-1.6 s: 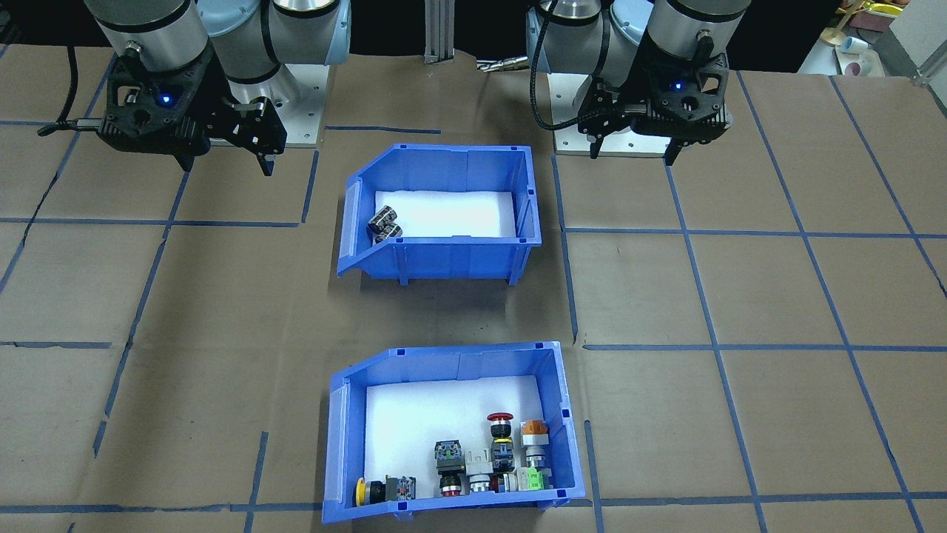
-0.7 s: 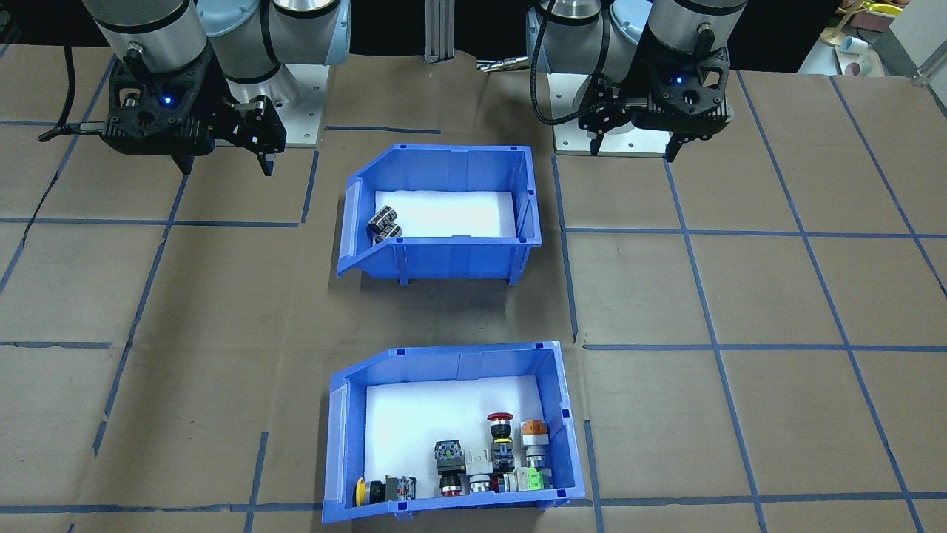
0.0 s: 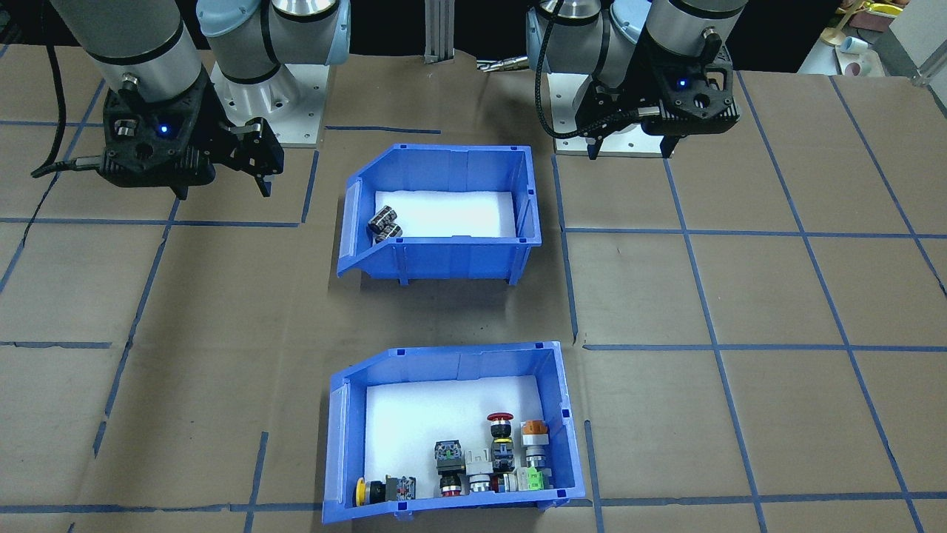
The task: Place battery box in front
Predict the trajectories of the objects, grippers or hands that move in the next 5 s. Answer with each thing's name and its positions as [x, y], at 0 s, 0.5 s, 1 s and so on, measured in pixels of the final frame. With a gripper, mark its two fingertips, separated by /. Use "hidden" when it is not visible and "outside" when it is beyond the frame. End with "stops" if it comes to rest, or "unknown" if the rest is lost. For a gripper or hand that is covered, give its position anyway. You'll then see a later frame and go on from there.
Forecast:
blue bin with batteries: [441, 212] [441, 212] [441, 212] [441, 212] [441, 212] [441, 212] [441, 212] [453, 209] [472, 204] [511, 214] [550, 233]
blue bin with push buttons: [451, 429] [451, 429] [451, 429] [451, 429] [451, 429] [451, 429] [451, 429] [451, 429] [450, 429] [357, 450] [252, 468]
robot's left gripper: [662, 153]/[595, 154] [658, 142]/[597, 158] [591, 136]/[555, 173] [516, 123]/[506, 167] [470, 131]/[473, 168] [466, 141]/[469, 177] [456, 179]/[456, 179] [443, 171]/[443, 171] [463, 163]/[463, 163] [505, 157]/[505, 157] [554, 185]/[554, 185]
robot's right gripper: [264, 193]/[187, 195] [267, 242]/[187, 263] [309, 293]/[244, 342] [383, 300]/[354, 367] [447, 292]/[444, 357] [482, 304]/[489, 364] [469, 317]/[474, 370] [475, 351]/[476, 358] [474, 358]/[474, 360] [432, 383]/[432, 386] [296, 398]/[296, 401]

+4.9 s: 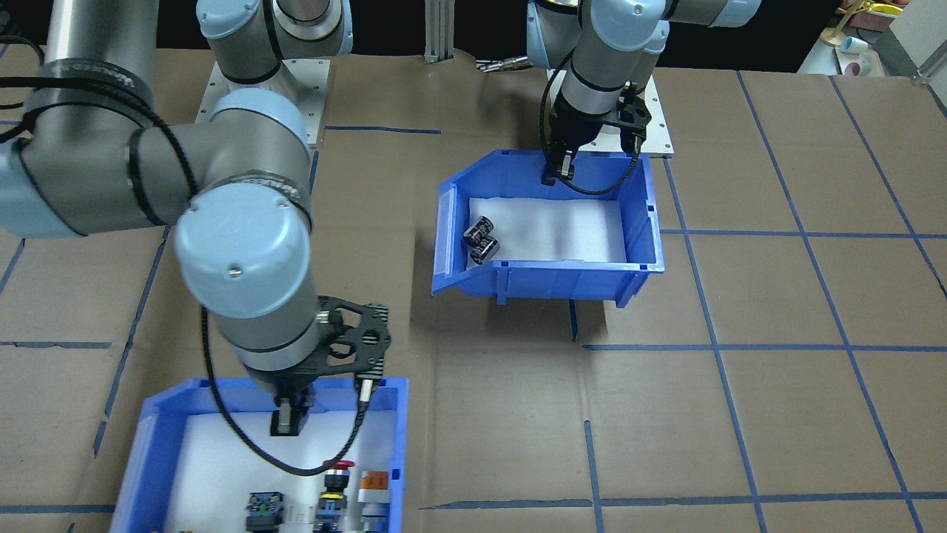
blue bin with batteries: [549, 227] [555, 288] [562, 349] [518, 402] [449, 452] [431, 447] [420, 440] stops
blue bin with push buttons: [260, 472] [184, 431] [107, 390] [93, 341] [111, 288] [119, 279] [133, 269] [170, 243] [227, 229] [290, 221] [338, 221]
robot's left gripper: [548, 181]/[548, 181] [591, 223]/[591, 224] [583, 287]/[582, 289] [519, 354]/[518, 356] [454, 384]/[453, 394] [430, 344]/[422, 400] [420, 330]/[418, 387] [496, 280]/[467, 331] [600, 247]/[535, 263] [653, 234]/[578, 222] [661, 225]/[586, 212]
robot's right gripper: [312, 397]/[312, 401] [170, 386]/[169, 390] [102, 326]/[101, 330] [106, 255]/[105, 258] [128, 221]/[127, 224] [133, 216]/[133, 220] [142, 209]/[142, 212] [183, 181]/[182, 185] [249, 171]/[249, 175] [324, 166]/[323, 169] [380, 166]/[380, 169]

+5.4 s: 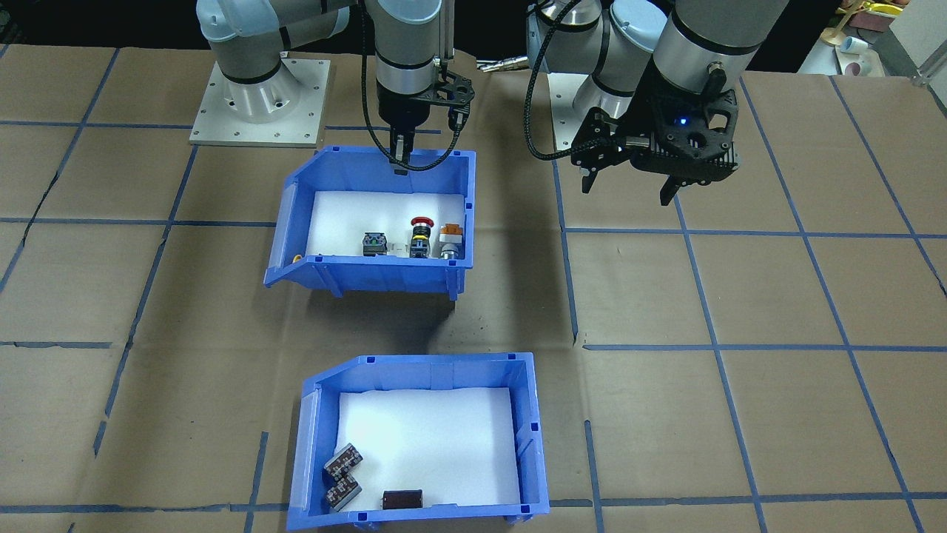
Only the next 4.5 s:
blue bin with push buttons: [374, 221] [386, 225] [391, 228] stops
robot's left gripper: [661, 200]/[589, 188] [668, 199]/[597, 189] [669, 200]/[598, 190] [679, 204]/[606, 195] [681, 206]/[608, 198] stops
robot's right gripper: [402, 169]/[402, 172] [420, 173]/[419, 181] [419, 155]/[415, 194] [414, 142]/[409, 180] [382, 125]/[365, 165] [332, 152]/[289, 191] [298, 175]/[227, 191] [282, 203]/[205, 203] [271, 226]/[199, 218] [268, 223]/[196, 213]

